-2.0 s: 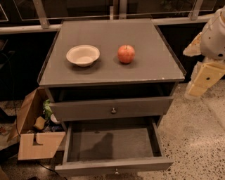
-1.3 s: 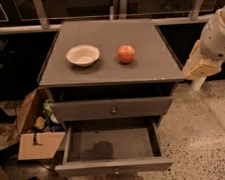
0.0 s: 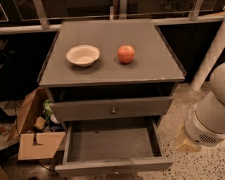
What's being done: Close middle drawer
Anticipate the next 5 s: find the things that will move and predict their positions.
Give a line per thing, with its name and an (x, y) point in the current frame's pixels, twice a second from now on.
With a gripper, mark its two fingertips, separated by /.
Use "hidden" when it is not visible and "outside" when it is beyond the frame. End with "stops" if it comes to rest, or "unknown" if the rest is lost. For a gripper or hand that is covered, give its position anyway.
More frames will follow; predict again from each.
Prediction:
gray wooden drawer: (113, 145) (113, 145) (113, 145) (113, 145) (113, 145) (113, 145) (113, 145) (113, 144) (113, 144) (112, 140) (112, 139)
robot gripper: (175, 145)/(177, 149) (166, 156)/(169, 160) (158, 168)/(160, 172) (152, 175)/(155, 179) (148, 176)/(151, 179) (144, 176)/(147, 179) (142, 174)/(145, 178) (139, 172)/(143, 176) (136, 170)/(141, 174) (136, 166)/(140, 171) (135, 160)/(139, 164)

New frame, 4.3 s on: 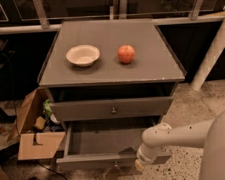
gray wooden drawer: (112, 140) (112, 139) (112, 137) (112, 137) (112, 137) (112, 137) (112, 137) (112, 135) (112, 132) stops
robot gripper: (136, 166)/(140, 171) (135, 163)/(140, 167) (134, 154)/(138, 157) (133, 146)/(137, 149) (137, 150)/(141, 154) (143, 160)/(148, 164) (143, 161)/(147, 166) (142, 154)/(146, 158) (142, 150)/(145, 154) (144, 150)/(147, 154) (149, 158)/(153, 162)

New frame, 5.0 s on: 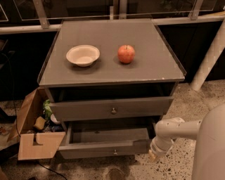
gray wooden drawer: (112, 131) (112, 131) (112, 129) (112, 126) (111, 123) stops
robot gripper: (149, 158)/(153, 162) (147, 155)/(150, 159) (144, 151)/(148, 154) (142, 146)/(146, 149) (140, 141)/(143, 143) (142, 141)/(145, 144) (148, 142)/(152, 145) (156, 146)/(159, 149) (155, 149)/(158, 152) (156, 154)/(159, 157) (153, 147)/(156, 150)

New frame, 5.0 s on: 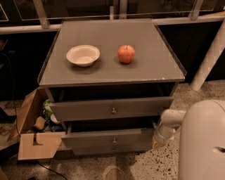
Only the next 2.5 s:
gray wooden drawer: (111, 123) (111, 122) (111, 121) (111, 119) stops
robot gripper: (153, 147)/(156, 150) (152, 141)/(155, 144) (151, 138)/(154, 140) (150, 135)/(153, 138) (149, 135)/(153, 137) (163, 143)/(166, 146)

